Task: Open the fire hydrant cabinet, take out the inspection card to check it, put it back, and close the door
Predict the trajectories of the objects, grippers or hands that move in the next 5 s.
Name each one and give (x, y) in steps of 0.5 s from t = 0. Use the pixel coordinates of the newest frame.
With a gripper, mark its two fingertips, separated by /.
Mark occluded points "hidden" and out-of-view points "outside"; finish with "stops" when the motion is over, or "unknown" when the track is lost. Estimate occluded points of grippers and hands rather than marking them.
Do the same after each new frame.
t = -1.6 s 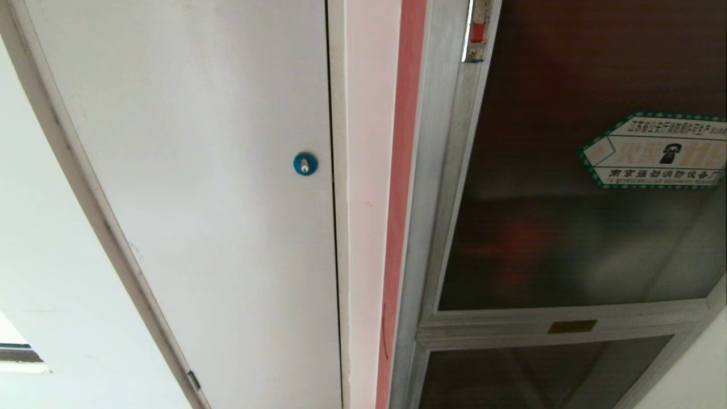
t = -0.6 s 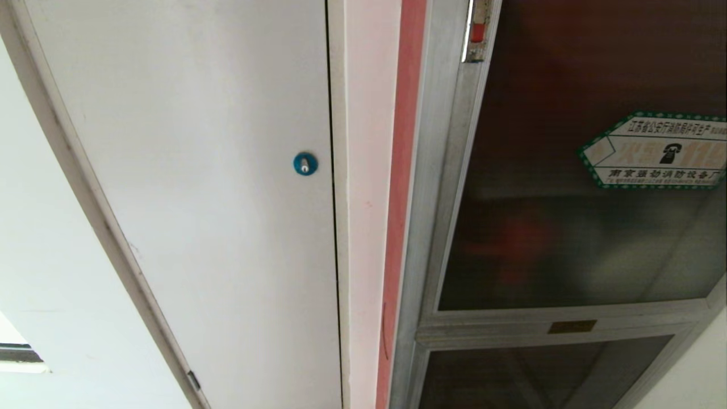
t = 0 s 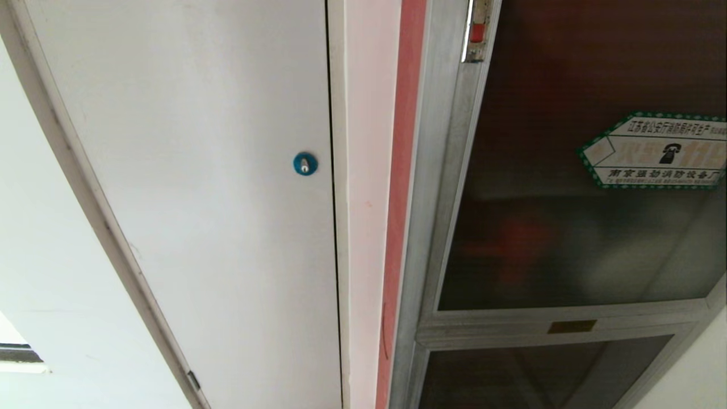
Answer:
right gripper: outside outside (526, 68)/(528, 62) (502, 51)/(505, 46) (488, 41)/(491, 36) (483, 36)/(485, 31) (478, 34)/(481, 30) (475, 35)/(478, 30) (461, 52)/(463, 47) (466, 40)/(468, 35) (469, 33)/(472, 29)

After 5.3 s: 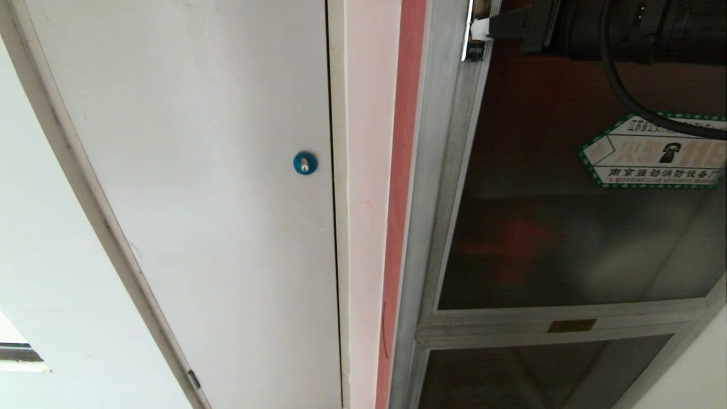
right gripper: (470, 32)/(473, 27) (474, 34)/(476, 29) (475, 50)/(478, 45) (483, 51)/(494, 48) (517, 15)/(568, 14) (489, 28)/(546, 26) (467, 8)/(523, 7) (468, 8)/(511, 7) (469, 7)/(500, 7) (472, 6)/(489, 6) (476, 3)/(487, 3)

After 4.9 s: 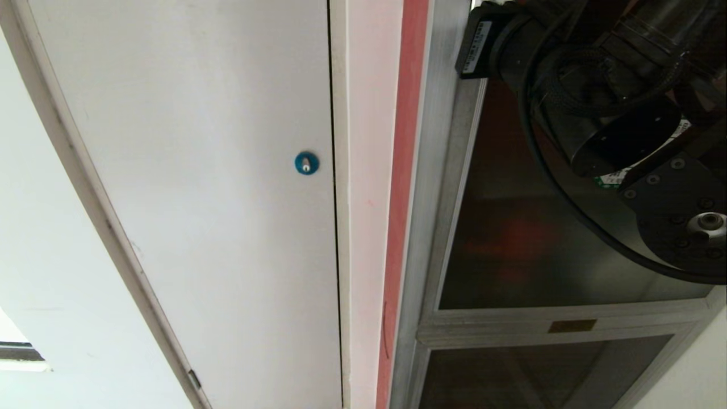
right gripper: (475, 3)/(486, 3) (479, 2)/(490, 2) (487, 3)/(499, 3) (491, 4)/(511, 4) (484, 7)/(540, 7) (498, 26)/(570, 23) (534, 44)/(591, 40) outside outside outside outside

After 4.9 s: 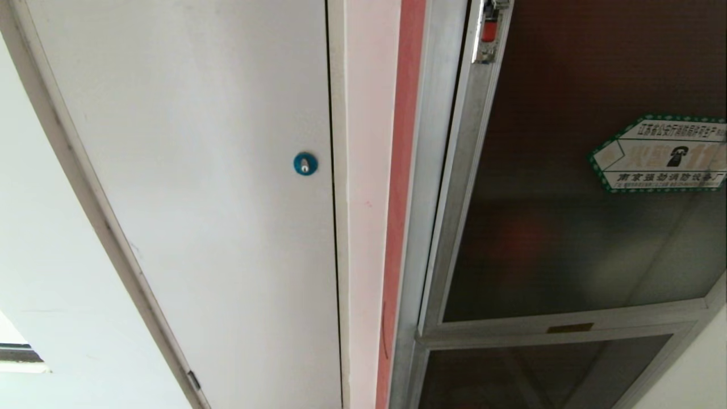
left gripper: outside outside outside outside outside outside outside (123, 265)/(119, 256) (263, 243)/(262, 234) (315, 236)/(313, 228) (328, 224)/(326, 218)

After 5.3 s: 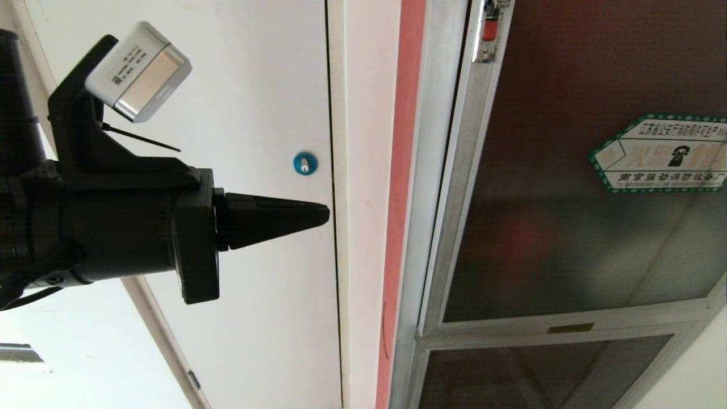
left gripper: (328, 216)/(327, 210) (342, 173)/(341, 168) (400, 145)/(399, 141) (442, 121)/(441, 117) (464, 105)/(463, 101) (461, 101)/(460, 96) (462, 99)/(460, 95) (464, 99)/(463, 95) (465, 98)/(464, 94) (471, 96)/(470, 92) (480, 96)/(479, 92)

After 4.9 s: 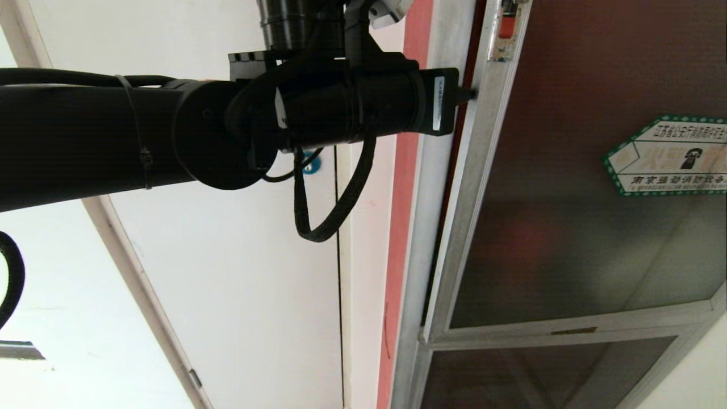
aluminium-framed glass cabinet door: (595, 174) (599, 177) (596, 176) (596, 176) (598, 177) (608, 186) (627, 213) (654, 284) (681, 355) (694, 377) (693, 357)
left gripper: (477, 95)/(476, 91) (488, 99)/(487, 94) (475, 110)/(474, 106) (474, 112)/(473, 108) (483, 126)/(482, 122) (518, 141)/(517, 137) (562, 173)/(560, 168) outside outside outside (532, 262)/(528, 258)

